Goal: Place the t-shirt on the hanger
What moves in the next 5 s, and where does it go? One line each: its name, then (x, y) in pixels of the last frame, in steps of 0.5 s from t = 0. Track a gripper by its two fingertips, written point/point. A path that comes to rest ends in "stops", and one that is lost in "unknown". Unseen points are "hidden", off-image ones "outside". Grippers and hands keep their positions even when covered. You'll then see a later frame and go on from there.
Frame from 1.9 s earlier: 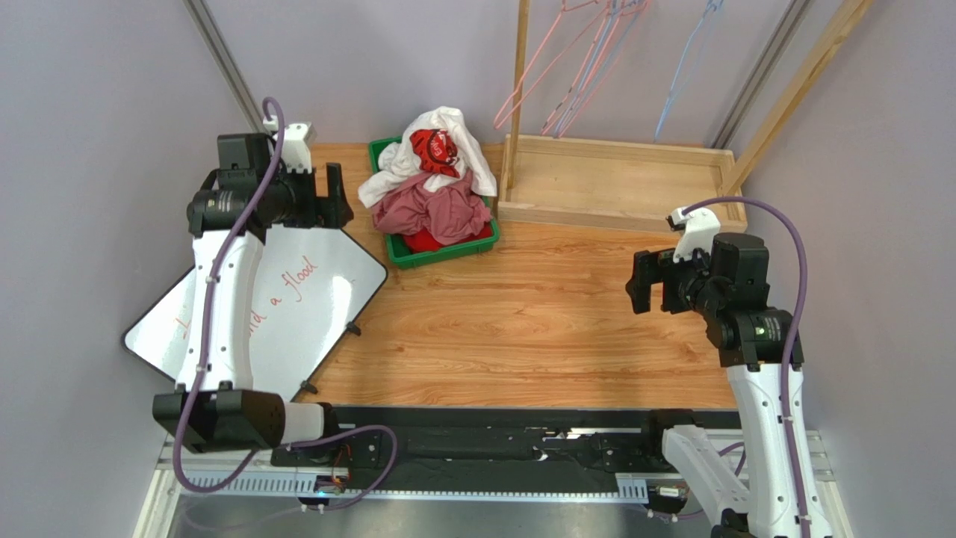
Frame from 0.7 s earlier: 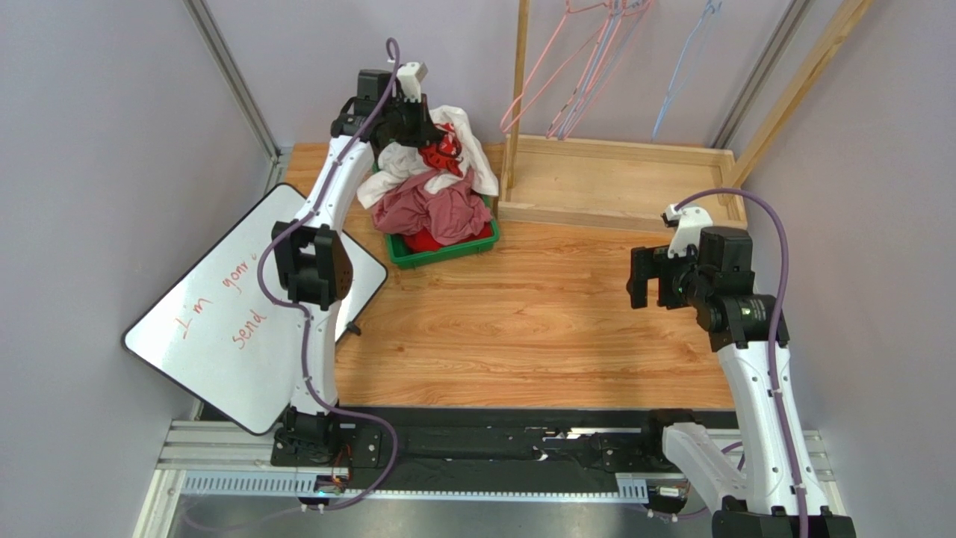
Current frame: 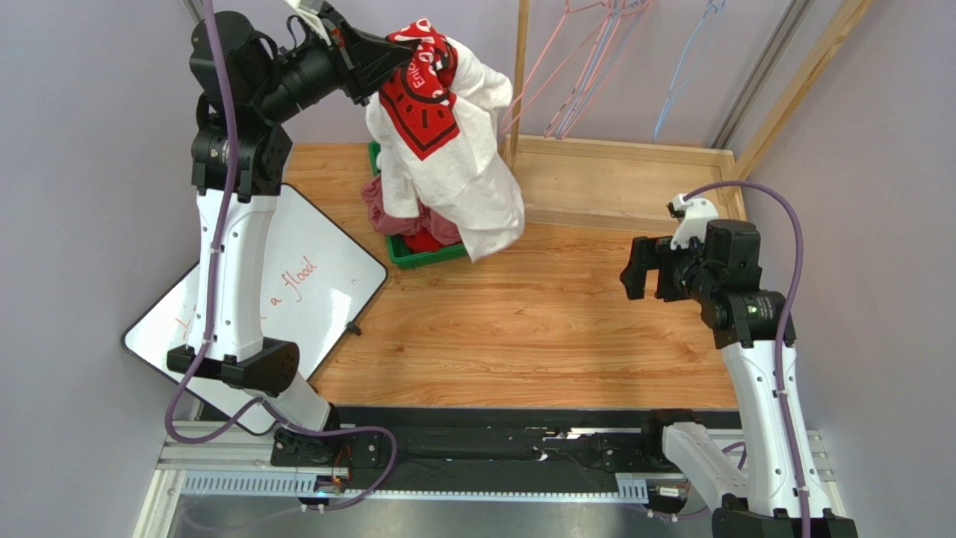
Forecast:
white t-shirt with red print: (444, 138) (482, 263) (500, 351) (499, 359) (502, 359) (504, 336) (513, 339) (531, 329) (534, 328) (529, 332) (527, 332)
robot's left gripper: (410, 47)/(410, 47) (507, 214)/(507, 214) (456, 254)/(466, 271) (455, 356)/(445, 390) (475, 390)/(456, 418) (453, 353)/(453, 353) (408, 330)/(408, 330) (405, 281)/(405, 281) (386, 345)/(376, 385) (441, 285)/(447, 306) (445, 270)/(455, 290)
robot's right gripper: (622, 277)/(668, 272) (623, 281)/(669, 276) (623, 300)/(665, 292) (594, 348)/(615, 323) (571, 361)/(586, 340) (579, 350)/(579, 350) (662, 313)/(662, 313) (721, 268)/(721, 268) (687, 367)/(712, 347) (629, 314)/(650, 301) (615, 305)/(635, 295)

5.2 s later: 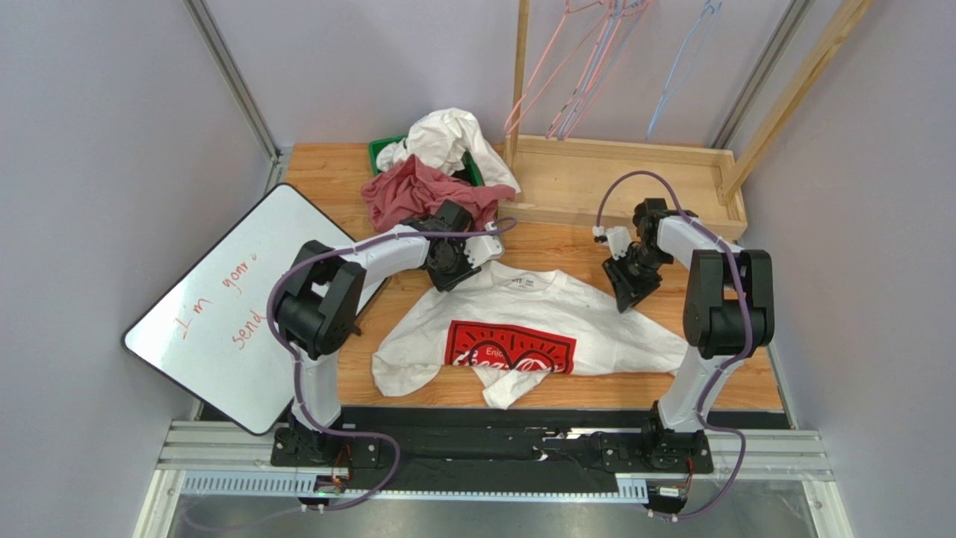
blue wire hanger: (678, 66) (679, 66) (680, 66) (683, 66) (685, 66) (691, 67) (696, 71) (680, 158) (606, 279) (547, 295) (533, 288)
robot's left gripper: (447, 280)/(451, 289) (443, 278)/(443, 278) (432, 338)/(432, 338) (429, 288)/(441, 330) (421, 232)/(452, 266) (414, 223)/(448, 255) (415, 219)/(450, 250) (445, 246)/(468, 282) (447, 281)/(462, 321) (459, 278)/(466, 323) (474, 299)/(474, 301)
robot's right gripper: (622, 310)/(630, 305) (641, 304)/(641, 304) (641, 356)/(641, 356) (644, 294)/(673, 277) (673, 108)/(715, 115) (667, 70)/(680, 74) (694, 44)/(694, 44) (666, 197)/(666, 197) (615, 287)/(615, 287) (560, 317)/(560, 317) (552, 309)/(552, 306)

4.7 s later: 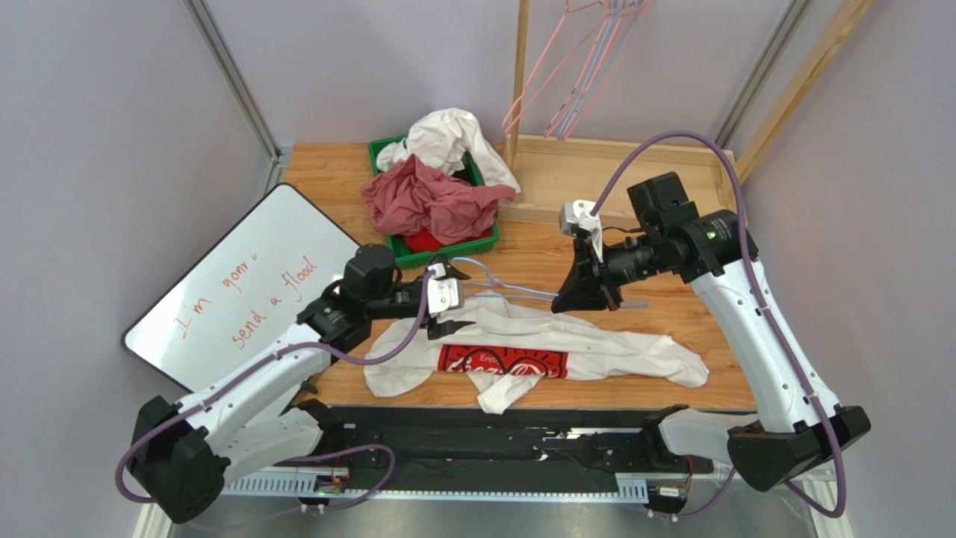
blue wire hanger: (535, 291) (531, 285) (526, 297) (527, 299) (568, 309) (586, 308) stops
robot's left gripper: (470, 280)/(475, 321) (470, 303)/(470, 303) (473, 312)/(473, 312) (474, 317)/(474, 317) (446, 296)/(453, 326) (462, 304)/(465, 328) (472, 310)/(474, 329) (476, 315)/(476, 315) stops
robot's right gripper: (552, 307)/(552, 307) (559, 316)/(569, 276) (542, 294)/(548, 248) (517, 299)/(517, 274) (553, 294)/(553, 294) (573, 295)/(573, 295) stops

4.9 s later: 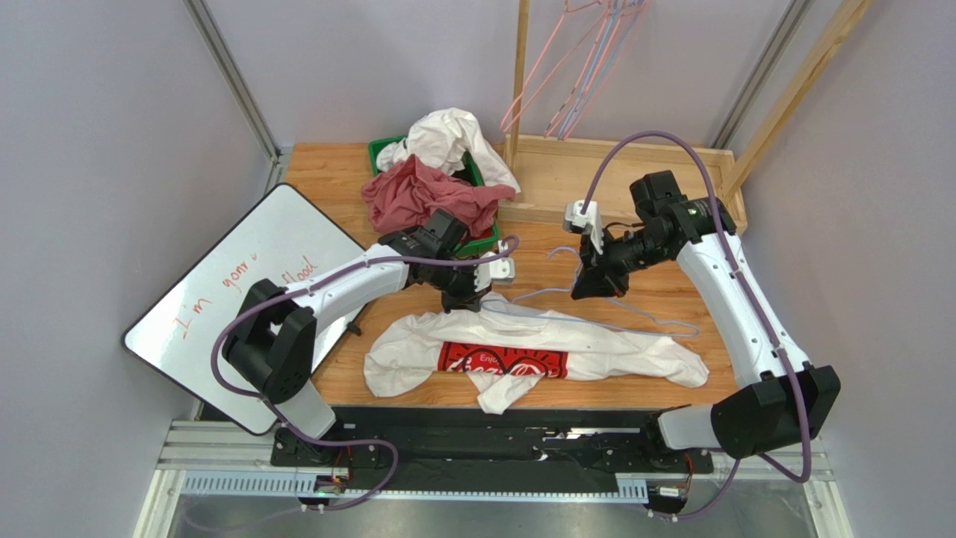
blue wire hanger: (586, 308) (581, 315) (569, 315) (551, 315) (529, 317) (511, 311) stops
robot's left gripper: (480, 311)/(480, 311) (477, 311)/(477, 311) (477, 305)/(477, 305) (482, 303)/(482, 303) (492, 297)/(492, 297) (470, 289)/(469, 310) (456, 294)/(458, 318) (484, 302)/(484, 302) stops
robot's right gripper: (574, 294)/(574, 294) (571, 309)/(571, 309) (560, 298)/(560, 298) (539, 298)/(539, 298) (514, 306)/(514, 306) (492, 297)/(492, 297) (489, 298)/(489, 298) (488, 296)/(488, 296) (540, 269)/(551, 256) (548, 306)/(565, 296) (548, 313)/(553, 310)

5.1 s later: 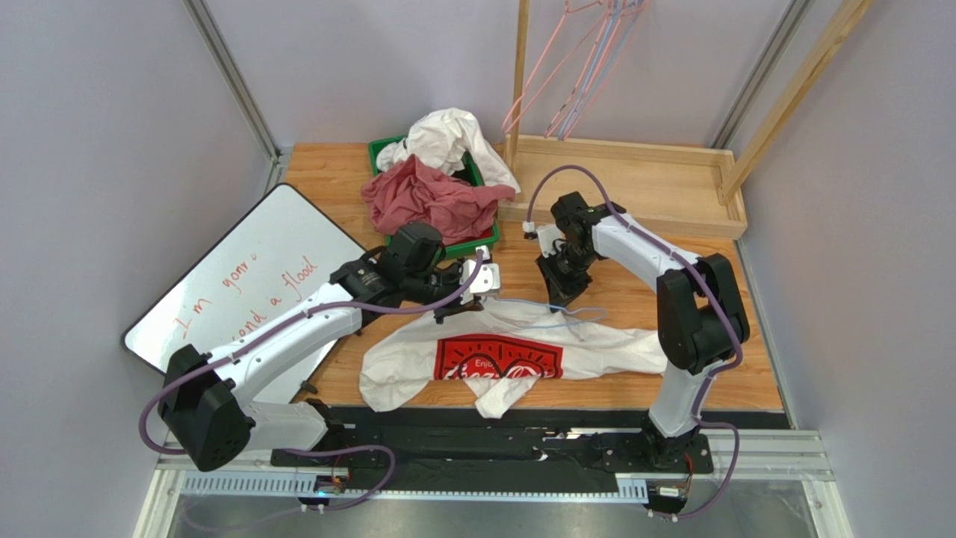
white t-shirt with red print: (509, 350) (520, 341) (529, 337) (534, 339) (535, 342) (535, 342) (539, 338) (555, 323) (582, 313) (630, 287) (675, 215)
blue wire hanger: (508, 309) (515, 296) (529, 295) (536, 298) (539, 300) (539, 300) (547, 291) (568, 270) (610, 258) (679, 212) (735, 124)
robot's left gripper: (483, 308)/(483, 308) (467, 292)/(467, 292) (475, 298)/(475, 298) (511, 286)/(511, 286) (508, 296)/(508, 296) (509, 298)/(509, 298) (489, 290)/(490, 296) (469, 284)/(474, 307) (512, 206)/(521, 246) (512, 215)/(521, 255) (500, 225)/(510, 265)
robot's right gripper: (555, 310)/(555, 310) (594, 296)/(594, 296) (599, 286)/(599, 286) (571, 298)/(579, 289) (562, 306)/(573, 278) (529, 301)/(532, 286) (546, 287)/(546, 287) (566, 281)/(566, 281) (620, 254)/(620, 254) (701, 215)/(701, 215) (762, 95)/(762, 95)

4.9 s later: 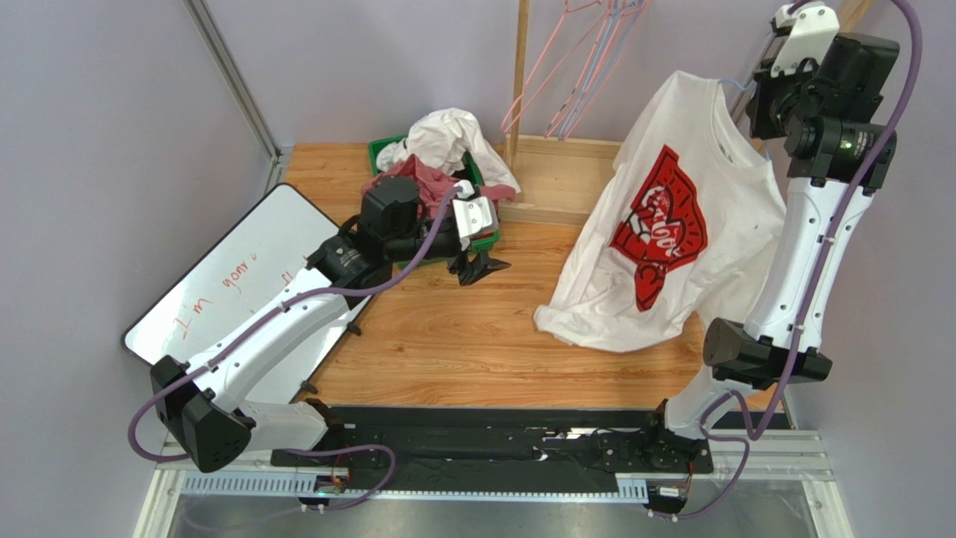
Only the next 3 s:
white t-shirt with red print: (672, 221) (694, 162) (696, 164) (710, 170) stops
blue wire hanger: (732, 131) (759, 57) (767, 62) (799, 65) stops
robot's left gripper: (501, 223)/(511, 264) (491, 233)/(503, 273) (489, 235)/(501, 274) (487, 239)/(499, 278) (481, 242)/(494, 280) (447, 218)/(474, 247) (374, 235)/(408, 253)
robot's right gripper: (755, 108)/(755, 108) (783, 19)/(783, 19) (778, 22)/(778, 22) (816, 32)/(816, 32) (791, 39)/(840, 37) outside (653, 208)/(698, 198)

